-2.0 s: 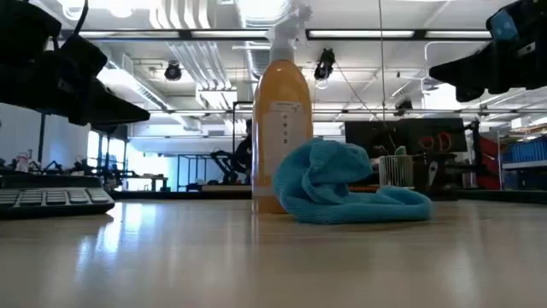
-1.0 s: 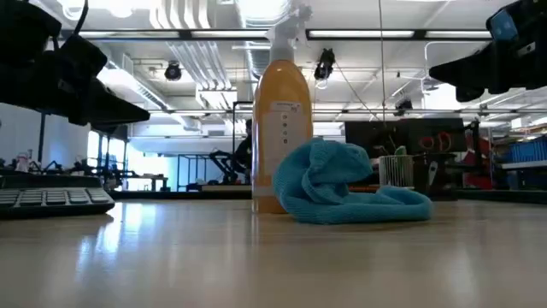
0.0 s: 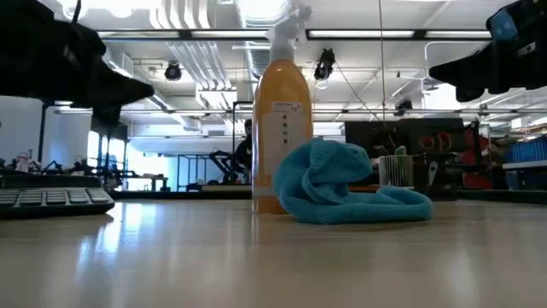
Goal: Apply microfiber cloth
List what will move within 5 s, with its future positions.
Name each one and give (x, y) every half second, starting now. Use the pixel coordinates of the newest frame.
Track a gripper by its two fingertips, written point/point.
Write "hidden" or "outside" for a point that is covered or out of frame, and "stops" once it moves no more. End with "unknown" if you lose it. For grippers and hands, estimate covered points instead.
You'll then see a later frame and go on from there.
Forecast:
orange spray bottle: (283, 121) (283, 121) (283, 121) (283, 121) (283, 121) (283, 121) (283, 121) (283, 121) (279, 119) (265, 118) (307, 114)
blue microfiber cloth: (344, 187) (344, 187) (344, 187) (344, 187) (344, 187) (344, 187) (344, 187) (344, 187) (344, 187) (345, 187) (374, 187)
left gripper: (154, 89)/(151, 92) (158, 64)/(156, 68) (175, 81)/(173, 86) (185, 99)/(182, 103) (196, 97)/(193, 93) (220, 72)/(210, 55) (257, 53)/(245, 34) (276, 56)/(265, 37) (271, 53)/(258, 35) (238, 80)/(231, 74) (277, 115)/(271, 106)
right gripper: (429, 71)/(431, 74) (429, 71)/(431, 74) (429, 71)/(431, 74) (429, 71)/(431, 74) (429, 71)/(431, 74) (429, 71)/(431, 74) (429, 71)/(431, 74) (429, 70)/(431, 73) (427, 64)/(429, 68) (420, 59)/(422, 63) (413, 80)/(416, 80)

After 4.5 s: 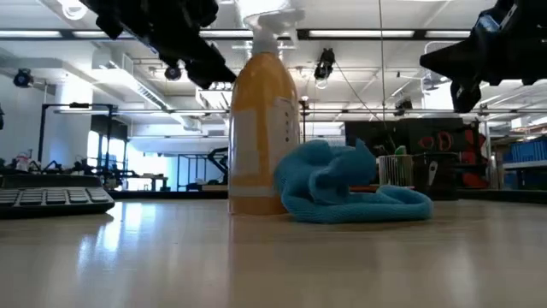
orange spray bottle: (265, 118) (307, 114) (349, 110) (366, 109) stops
blue microfiber cloth: (345, 187) (374, 187) (403, 187) (415, 187) stops
left gripper: (238, 80)/(231, 74) (277, 115)/(271, 106) (316, 150)/(311, 138) (306, 143)/(297, 119) (311, 154)/(305, 145) outside outside outside outside outside outside
right gripper: (420, 59)/(422, 63) (413, 80)/(416, 80) (407, 101)/(410, 98) (413, 101)/(416, 98) (426, 121)/(430, 117) (431, 127)/(435, 123) (430, 124)/(433, 120) (436, 130)/(440, 126) (448, 142)/(452, 139) (306, 154)/(304, 148) (160, 176)/(155, 168)

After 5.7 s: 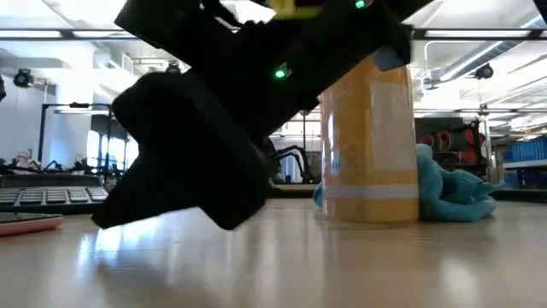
phone in pink case: (13, 224) (15, 226) (21, 229) (29, 235) (43, 238) (56, 236) (60, 213) (71, 174) (85, 140) (122, 72) (150, 0)
left gripper: outside outside outside outside outside (18, 242)/(4, 243) (46, 231)/(13, 241) (51, 195)/(20, 207) (56, 158)/(27, 173) outside outside
right gripper: (99, 226)/(93, 217) (102, 216)/(109, 178) (103, 225)/(110, 182) (101, 233)/(104, 189) (132, 234)/(125, 191) (157, 229)/(140, 183) (141, 204)/(124, 156) (135, 186)/(132, 151) (143, 177)/(148, 154) (167, 128)/(174, 114) outside

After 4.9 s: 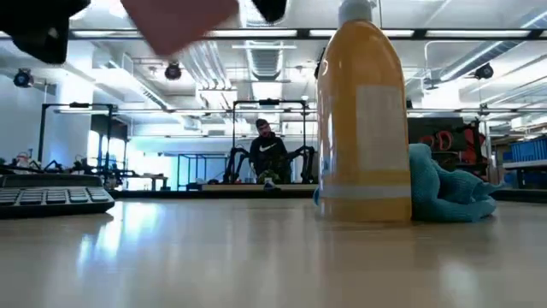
orange spray bottle: (362, 109) (362, 109) (362, 109) (362, 109) (362, 109) (362, 109) (362, 109) (358, 110) (346, 110) (333, 110) (331, 110)
phone in pink case: (150, 0) hidden hidden hidden hidden (192, 49) (202, 78) (213, 116) (201, 112) (190, 108) (209, 113)
left gripper: outside outside outside outside outside (206, 3)/(203, 0) (220, 25)/(216, 25) (235, 56)/(231, 58) (222, 55)/(219, 58) (209, 55)/(207, 57) (226, 70)/(223, 71)
right gripper: outside outside outside outside outside outside outside (367, 35)/(369, 30) (367, 45)/(370, 41) (367, 55)/(370, 52) (364, 62)/(367, 59)

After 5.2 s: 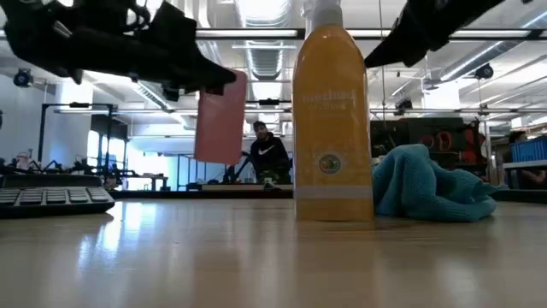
phone in pink case: (220, 116) (224, 114) (228, 112) (236, 100) (256, 76) (264, 60) (270, 48) (275, 36) (275, 41) (275, 46) (274, 52)
left gripper: (236, 77)/(232, 78) (238, 75)/(235, 77) (241, 74)/(238, 76) (247, 62)/(245, 64) (264, 36)/(261, 39) (272, 22)/(269, 24) (277, 11)/(274, 12) (282, 0)/(279, 0) (283, 4)/(280, 5) (284, 8)/(281, 9) (286, 13)/(282, 15)
right gripper: (362, 65)/(366, 62) (355, 51)/(360, 49) (348, 37)/(353, 37) (339, 31)/(345, 29) (336, 8)/(344, 21) (331, 2)/(329, 24) (327, 1)/(311, 30) (322, 0)/(293, 36) (319, 2)/(293, 37) (316, 4)/(294, 38) (315, 7)/(295, 41)

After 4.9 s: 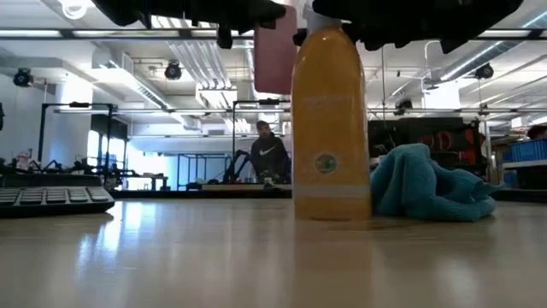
orange spray bottle: (329, 111) (330, 110) (331, 110) (331, 110) (328, 112) (325, 114) (325, 114) (325, 114) (327, 113) (329, 112) (316, 110)
phone in pink case: (275, 50) (273, 67) (286, 88) (302, 92) (298, 87) (295, 82) (295, 82) (295, 78) (297, 59) (297, 59) (288, 63)
left gripper: (285, 11)/(282, 13) (287, 44)/(284, 42) (292, 89)/(291, 82) (298, 97)/(297, 89) (295, 91)/(294, 82) (292, 86)/(291, 77) (292, 86)/(291, 77) (293, 81)/(292, 72) (296, 62)/(296, 54) (296, 63)/(297, 55) (286, 68)/(287, 57)
right gripper: (313, 6)/(294, 39) (321, 10)/(302, 47) (326, 14)/(313, 50) (331, 17)/(320, 52) (327, 28)/(318, 57) (326, 38)/(319, 61) (328, 35)/(323, 55) (316, 22)/(308, 45) (311, 11)/(285, 40) (309, 15)/(288, 40) (305, 18)/(291, 38)

